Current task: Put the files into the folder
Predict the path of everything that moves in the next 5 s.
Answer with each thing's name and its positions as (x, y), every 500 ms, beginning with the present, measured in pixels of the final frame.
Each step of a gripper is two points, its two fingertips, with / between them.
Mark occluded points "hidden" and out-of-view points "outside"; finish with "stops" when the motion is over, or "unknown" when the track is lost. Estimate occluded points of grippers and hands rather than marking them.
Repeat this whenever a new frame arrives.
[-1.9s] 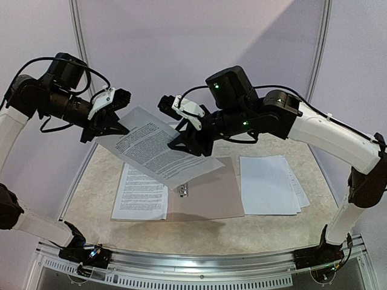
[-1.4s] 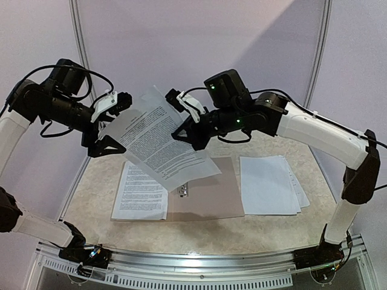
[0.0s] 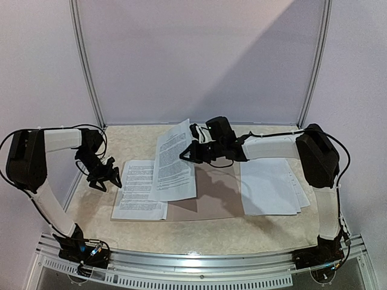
printed text sheet: (174, 164) (168, 174) (157, 179) (150, 184) (150, 187) (151, 187) (148, 185) (145, 186) (143, 188) stops
robot's left gripper: (106, 190)/(121, 186) (109, 195)/(123, 190) (110, 196)/(123, 191) (113, 196)/(125, 191) stops
robot's right gripper: (181, 157)/(181, 157) (177, 167)/(177, 167) (168, 176)/(168, 176) (159, 178)/(159, 178) (161, 181)/(165, 183) (165, 188)/(166, 188) (162, 184)/(162, 184) (159, 181)/(159, 181) (153, 186)/(153, 186) (156, 189)/(157, 190) (159, 188)/(163, 191)

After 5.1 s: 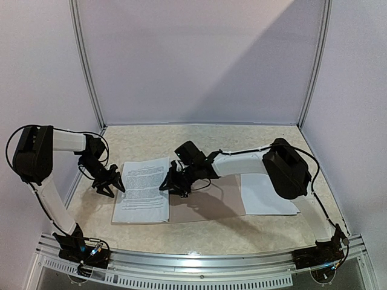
robot's left gripper: (114, 196)/(125, 191) (114, 196)/(125, 191) (114, 196)/(125, 191) (114, 196)/(125, 191) (114, 196)/(125, 191) (110, 191)/(122, 187) (127, 147)/(139, 149) (209, 171)/(219, 179) (235, 176)/(244, 184) (237, 185)/(246, 191) (237, 185)/(246, 191)
robot's right gripper: (160, 189)/(165, 192) (162, 193)/(162, 193) (160, 192)/(160, 192) (162, 194)/(162, 195) (160, 188)/(170, 192) (203, 155)/(220, 158) (275, 173)/(287, 179) (281, 174)/(291, 181) (282, 176)/(293, 183) (286, 173)/(296, 178) (283, 180)/(292, 186)

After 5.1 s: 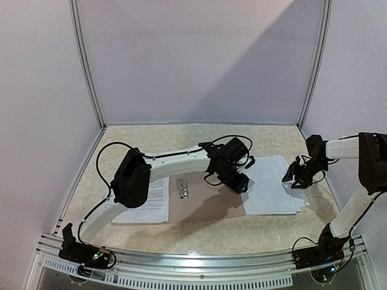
blank white sheet: (266, 185) (265, 185) (265, 183) (265, 182) (263, 182) (261, 182) (259, 184) (261, 182) (261, 148) (212, 155) (196, 167)
robot's left gripper: (237, 185)/(246, 191) (237, 185)/(246, 191) (237, 185)/(246, 190) (237, 185)/(246, 190) (237, 185)/(246, 190) (237, 185)/(246, 190) (237, 185)/(246, 190) (236, 184)/(245, 190) (224, 130)/(242, 136) (195, 137)/(212, 131) (174, 151)/(194, 145)
robot's right gripper: (283, 180)/(291, 186) (278, 179)/(285, 185) (275, 173)/(280, 181) (275, 172)/(280, 179) (271, 171)/(280, 176) (267, 170)/(277, 174) (265, 178)/(275, 181) (276, 174)/(276, 174) (269, 138)/(269, 138) (216, 149)/(216, 149) (190, 155)/(190, 155)

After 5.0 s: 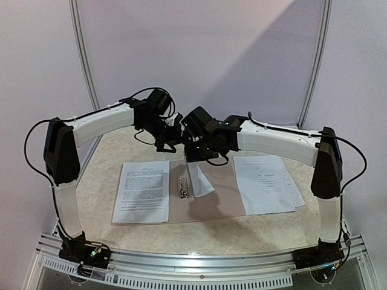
blank white sheet: (197, 166) (185, 173) (184, 169) (181, 146) (183, 126) (187, 122) (181, 132) (170, 150) (176, 170) (179, 174) (171, 175)
robot's left gripper: (175, 151)/(195, 145) (171, 153)/(180, 151) (169, 157)/(169, 157) (166, 138)/(167, 139) (166, 122)/(166, 123) (167, 118)/(167, 118) (150, 119)/(158, 136) (106, 158)/(118, 169) (100, 191)/(108, 204) (103, 195)/(110, 208) (105, 196)/(112, 209)
robot's right gripper: (191, 155)/(191, 155) (176, 162)/(176, 162) (167, 171)/(181, 167) (207, 130)/(223, 127) (202, 146)/(211, 138) (202, 135)/(206, 129) (196, 130)/(196, 130) (178, 153)/(178, 153) (186, 164)/(187, 164) (186, 172)/(186, 172) (178, 172)/(178, 172)

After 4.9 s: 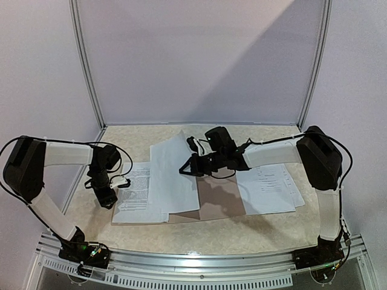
blank white sheet: (173, 176) (168, 178) (164, 183) (160, 189) (157, 185) (154, 179) (152, 181) (151, 185) (151, 187) (151, 191) (150, 193)
robot's left gripper: (104, 195)/(111, 208) (108, 198)/(115, 210) (112, 197)/(120, 209) (116, 196)/(123, 203) stops
robot's right gripper: (180, 172)/(180, 172) (170, 180)/(170, 180) (170, 185)/(174, 187) (174, 186)/(175, 187) (168, 183)/(168, 183) (167, 173)/(167, 173) (160, 185)/(160, 185) (160, 186)/(162, 186) (162, 190)/(162, 190) (159, 195)/(159, 195) (161, 197)/(161, 197)

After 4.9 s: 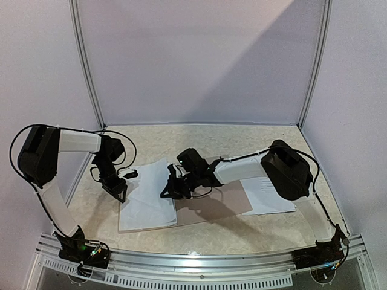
blank white sheet: (150, 193) (149, 195) (149, 196) (149, 196) (148, 198) (145, 199) (145, 199) (144, 199) (142, 201) stops
open brown folder with metal clip: (182, 192) (182, 192) (183, 192) (184, 193) (183, 193) (179, 194) (179, 194) (179, 194) (176, 194) stops
robot's left gripper: (117, 198)/(124, 202) (117, 198)/(123, 202) (117, 198)/(123, 202) (116, 196)/(122, 200) (116, 196)/(122, 200) (114, 189)/(122, 193) (109, 184)/(114, 186) (107, 187)/(111, 188) (107, 187)/(110, 188) (107, 187)/(110, 188) (104, 182)/(109, 183)
robot's right gripper: (161, 197)/(161, 197) (161, 199)/(161, 199) (161, 200)/(164, 201) (166, 195)/(167, 195) (167, 199)/(167, 199) (165, 197)/(171, 197) (164, 181)/(170, 181) (165, 184)/(169, 184) (162, 184)/(164, 184) (158, 184)/(163, 185) (169, 143)/(180, 145)

